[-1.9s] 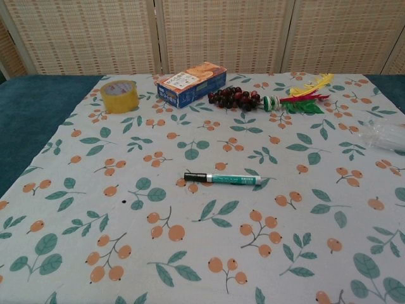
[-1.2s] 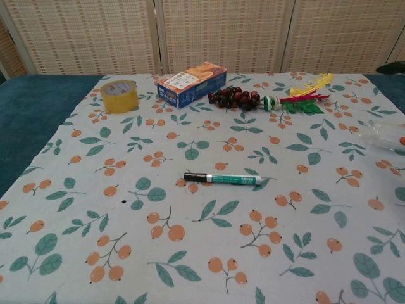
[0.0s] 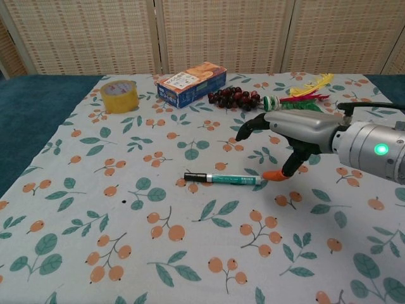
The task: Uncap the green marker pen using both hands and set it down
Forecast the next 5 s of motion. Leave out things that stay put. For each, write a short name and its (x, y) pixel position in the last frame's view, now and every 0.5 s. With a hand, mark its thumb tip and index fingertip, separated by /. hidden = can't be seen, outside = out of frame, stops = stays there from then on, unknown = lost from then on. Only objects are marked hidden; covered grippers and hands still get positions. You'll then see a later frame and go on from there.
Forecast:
green marker pen: (229, 179) (229, 179) (229, 180) (230, 182) (230, 186) (228, 181) (238, 163) (242, 139) (225, 118) (197, 112) (178, 116)
black marker cap: (196, 177) (196, 177) (196, 177) (196, 181) (197, 192) (195, 187) (205, 166) (208, 141) (190, 118) (161, 110) (141, 114)
left robot hand: outside outside outside outside outside outside outside outside (24, 116)/(46, 76) (71, 131)/(98, 98) (92, 132)/(116, 101)
right robot hand: (263, 175)/(238, 139) (253, 187)/(235, 165) (242, 188)/(228, 171) (236, 188)/(228, 176) (236, 190)/(230, 179) (234, 186)/(229, 175) (244, 168)/(240, 157) (248, 145)/(244, 133) (230, 124)/(227, 112) (201, 117)/(199, 105) (183, 121)/(180, 110)

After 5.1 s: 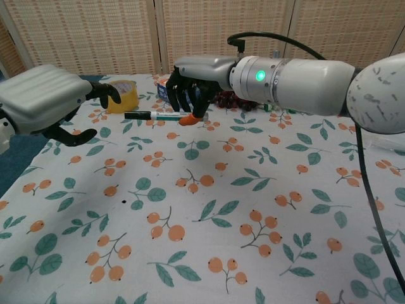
green marker pen: (174, 117) (159, 118) (154, 118) (160, 121) (162, 121) (162, 119) (162, 118) (164, 119) (166, 124) (179, 134) (205, 158)
black marker cap: (137, 115) (123, 116) (118, 116) (123, 118) (126, 117) (126, 116) (126, 112) (127, 113) (126, 117) (106, 117) (94, 165)
left robot hand: (96, 132)/(119, 102) (115, 127)/(132, 103) (123, 118)/(117, 111) (120, 118)/(114, 111) (118, 120)/(117, 106) (117, 121)/(122, 108) (119, 116)/(124, 106) (120, 117)/(125, 107) (118, 120)/(124, 111) (99, 120)/(105, 112) (87, 167)/(94, 159)
right robot hand: (179, 122)/(177, 111) (165, 123)/(163, 112) (159, 124)/(158, 113) (165, 126)/(163, 115) (167, 127)/(166, 115) (167, 124)/(166, 113) (167, 123)/(166, 112) (169, 125)/(168, 114) (172, 130)/(171, 119) (185, 140)/(184, 128) (211, 163)/(209, 152)

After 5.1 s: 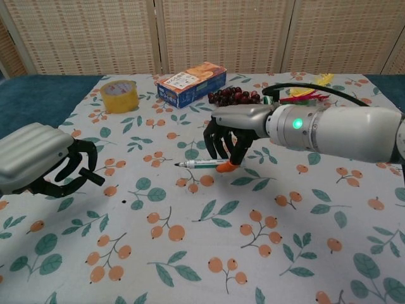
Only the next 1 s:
green marker pen: (210, 164) (218, 189) (218, 189)
black marker cap: (92, 177) (111, 199) (111, 199)
left robot hand: (85, 179)/(92, 170) (85, 182)/(111, 151) (23, 136)/(51, 91)
right robot hand: (216, 168)/(214, 158) (225, 181)/(197, 146) (270, 151)/(239, 103)

